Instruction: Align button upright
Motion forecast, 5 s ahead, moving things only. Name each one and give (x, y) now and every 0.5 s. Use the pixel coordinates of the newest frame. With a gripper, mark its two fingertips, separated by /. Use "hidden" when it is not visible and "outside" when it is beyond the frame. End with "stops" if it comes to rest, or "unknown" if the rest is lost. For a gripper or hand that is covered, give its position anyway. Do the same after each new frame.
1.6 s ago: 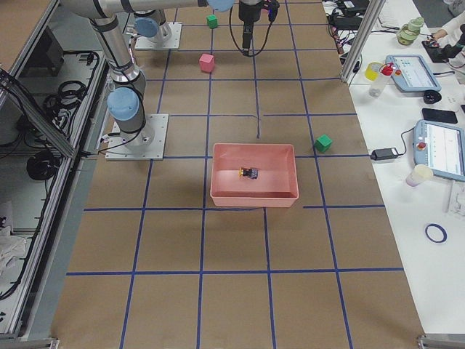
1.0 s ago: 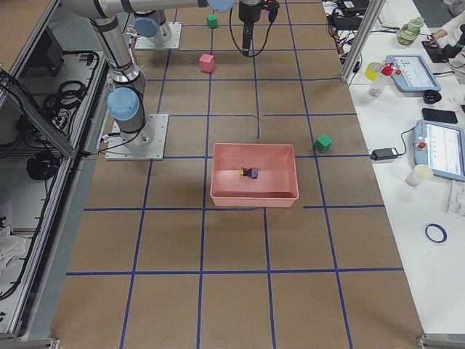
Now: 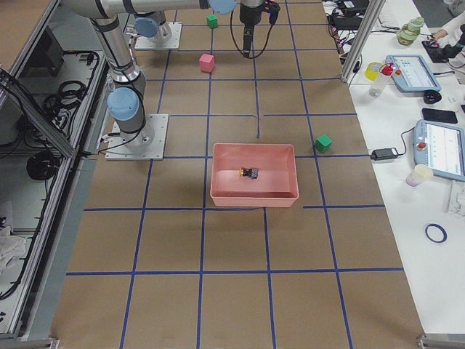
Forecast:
black push button with yellow cap: (248, 173) (248, 173) (248, 173) (248, 173) (248, 173) (248, 173) (248, 173) (248, 173) (249, 173) (251, 174) (254, 160)
robot's right gripper: (249, 44)/(247, 57) (253, 46)/(251, 59) (263, 58)/(260, 72) (264, 98)/(261, 115) (263, 135)/(262, 153) (260, 154)/(259, 172) (257, 163)/(255, 181) (254, 167)/(253, 185) (253, 171)/(252, 187) (253, 176)/(253, 183) (257, 167)/(257, 175)

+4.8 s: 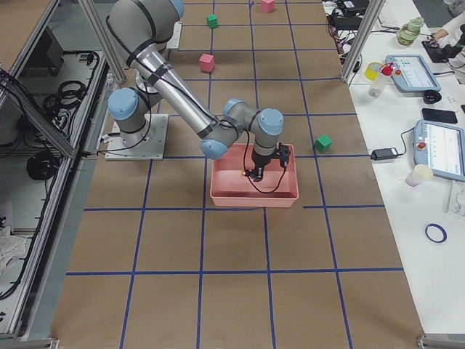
black push button with yellow cap: (251, 174) (258, 143) (264, 112) (269, 87) (270, 75) stops
robot's right gripper: (256, 173)/(255, 181) (261, 157)/(261, 166) (271, 117)/(270, 124) (277, 87)/(276, 93) (275, 72)/(276, 78) (274, 71)/(275, 77) (275, 72)/(276, 77) (275, 66)/(278, 77) (273, 57)/(277, 69) (265, 58)/(269, 70) (250, 53)/(253, 66)

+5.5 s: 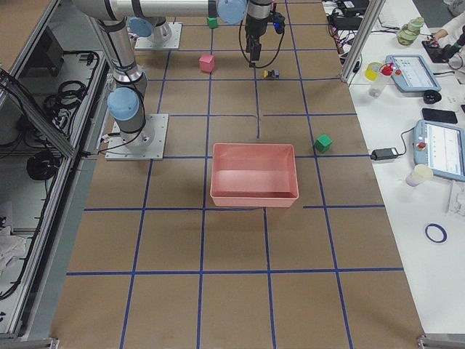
black push button with yellow cap: (271, 74) (271, 74) (271, 74) (271, 74) (271, 74) (271, 74) (271, 73) (272, 71) (273, 68) (270, 63) (267, 59)
robot's left gripper: outside/(253, 10) (257, 20)/(259, 29) (259, 42)/(260, 52) (264, 56)/(264, 65) (268, 63)/(268, 72) (272, 68)/(272, 77) (271, 68)/(270, 77) (270, 72)/(270, 77) (272, 69)/(272, 73) (272, 61)/(272, 65) (265, 58)/(266, 62)

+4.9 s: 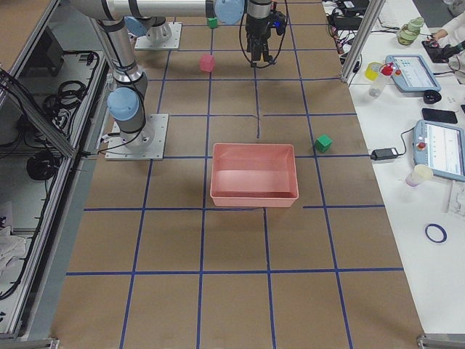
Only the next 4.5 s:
black push button with yellow cap: (267, 58) (264, 62) (260, 65) (257, 68) (255, 70) (253, 71) stops
robot's left gripper: (266, 58)/(267, 62) (258, 61)/(261, 64) (255, 64)/(258, 67) (252, 67)/(256, 70) (250, 66)/(257, 71) (253, 56)/(262, 63) (252, 32)/(259, 40) (249, 1)/(250, 10) outside outside

